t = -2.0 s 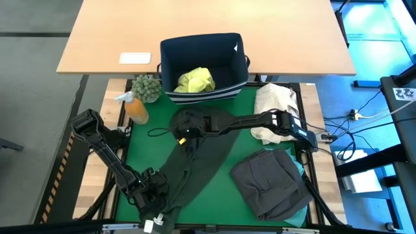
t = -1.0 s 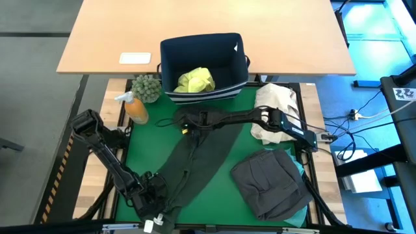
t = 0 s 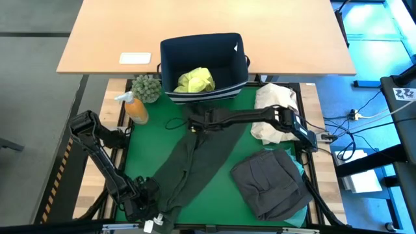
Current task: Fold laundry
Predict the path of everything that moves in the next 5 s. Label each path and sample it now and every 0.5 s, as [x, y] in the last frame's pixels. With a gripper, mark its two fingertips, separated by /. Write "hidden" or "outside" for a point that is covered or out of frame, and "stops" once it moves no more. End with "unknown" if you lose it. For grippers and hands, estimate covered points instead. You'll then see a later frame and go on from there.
robot's right gripper: [204, 123]/[206, 117] [188, 122]/[191, 116] [195, 119]/[196, 116] [199, 120]/[199, 120] [200, 122]/[200, 122] [204, 127]/[205, 127] [213, 132]/[213, 132] [216, 131]/[216, 130] [221, 133]/[222, 132] [227, 130]/[229, 125] [212, 131]/[214, 125]

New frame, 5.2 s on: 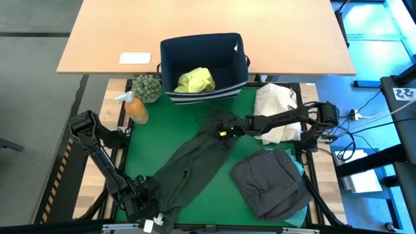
robot's left gripper: [153, 194]/[157, 203] [152, 194]/[157, 202] [154, 194]/[157, 204] [159, 193]/[162, 202] [158, 200]/[161, 209] [156, 201]/[159, 210] [164, 192]/[165, 202] [169, 178]/[172, 188] [169, 180]/[172, 190] [171, 180]/[173, 190] [167, 186]/[169, 196]
robot's right gripper: [213, 137]/[214, 132] [226, 147]/[226, 145] [217, 135]/[218, 133] [219, 125]/[220, 122] [223, 115]/[224, 113] [215, 116]/[216, 114] [208, 135]/[208, 132] [204, 143]/[204, 140] [202, 142]/[202, 139] [206, 160]/[205, 157] [211, 182]/[209, 178]

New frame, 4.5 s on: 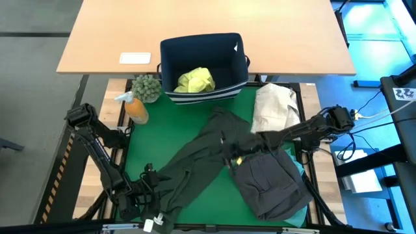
robot's left gripper: [171, 180]/[173, 190] [167, 186]/[169, 196] [158, 192]/[159, 202] [161, 190]/[160, 200] [154, 184]/[151, 193] [142, 186]/[137, 194] [143, 199]/[138, 207] [138, 191]/[133, 199] [139, 190]/[129, 201] [146, 187]/[135, 193] [153, 186]/[142, 191]
robot's right gripper: [206, 160]/[205, 157] [211, 182]/[209, 178] [210, 182]/[207, 172] [211, 182]/[207, 172] [208, 176]/[205, 165] [206, 174]/[204, 164] [206, 174]/[204, 164] [206, 173]/[204, 162] [205, 173]/[203, 162] [205, 173]/[204, 162] [205, 169]/[204, 159]

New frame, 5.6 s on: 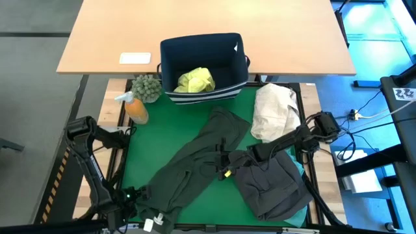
dark green pants: [193, 166] [193, 166] [193, 166] [195, 166] [198, 164] [200, 162] [201, 162] [202, 163] [199, 166] [196, 172] [193, 177]
robot's left gripper: [151, 193]/[140, 195] [151, 194]/[140, 193] [156, 195]/[149, 196] [161, 196]/[161, 196] [166, 189]/[166, 189] [169, 186]/[169, 186] [171, 190]/[171, 190] [171, 192]/[171, 192] [162, 201]/[162, 201] [160, 215]/[160, 215] [161, 231]/[161, 231]
robot's right gripper: [203, 162]/[203, 151] [203, 162]/[203, 151] [202, 166]/[201, 155] [197, 185]/[193, 175] [193, 204]/[187, 195] [195, 209]/[190, 201] [195, 213]/[187, 203] [188, 214]/[181, 204] [183, 211]/[182, 210] [182, 215]/[181, 214] [185, 225]/[185, 225]

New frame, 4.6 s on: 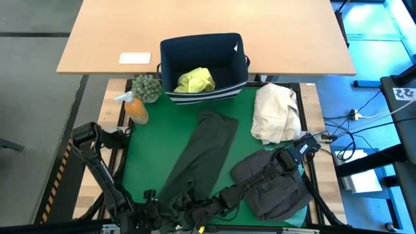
dark green pants: [195, 173] [193, 178] [195, 179] [202, 177] [205, 172] [206, 161] [207, 152] [207, 146] stops
robot's left gripper: [160, 218]/[160, 218] [161, 233]/[161, 233] outside [179, 230]/[179, 230] [190, 213]/[190, 213] [199, 188]/[199, 188] [194, 149]/[194, 149] [194, 134]/[194, 134] [191, 134]/[191, 134] [189, 133]/[189, 133] [180, 131]/[182, 134]
robot's right gripper: [182, 215]/[182, 215] [185, 227]/[185, 227] [193, 227]/[193, 227] [207, 212]/[207, 212] [213, 192]/[213, 192] [212, 175]/[212, 175] [215, 141]/[215, 141] [217, 127]/[217, 127] stops

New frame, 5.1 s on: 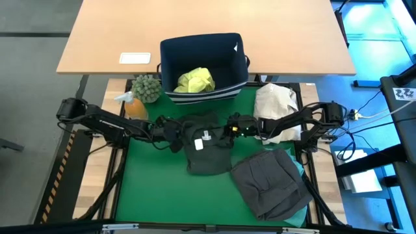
robot's left gripper: [179, 130]/[181, 133] [180, 130]/[183, 136] [189, 133]/[191, 140] [194, 138]/[194, 145] [190, 119]/[192, 126] [180, 117]/[183, 123] [188, 141]/[190, 149] [197, 158]/[198, 165] [185, 180]/[184, 187] [190, 163]/[192, 170] [177, 165]/[178, 172]
robot's right gripper: [217, 130]/[218, 129] [216, 134]/[219, 127] [217, 131]/[221, 124] [217, 129]/[221, 123] [218, 133]/[221, 126] [221, 131]/[224, 125] [219, 142]/[220, 133] [213, 166]/[212, 161] [215, 167]/[215, 167] stops

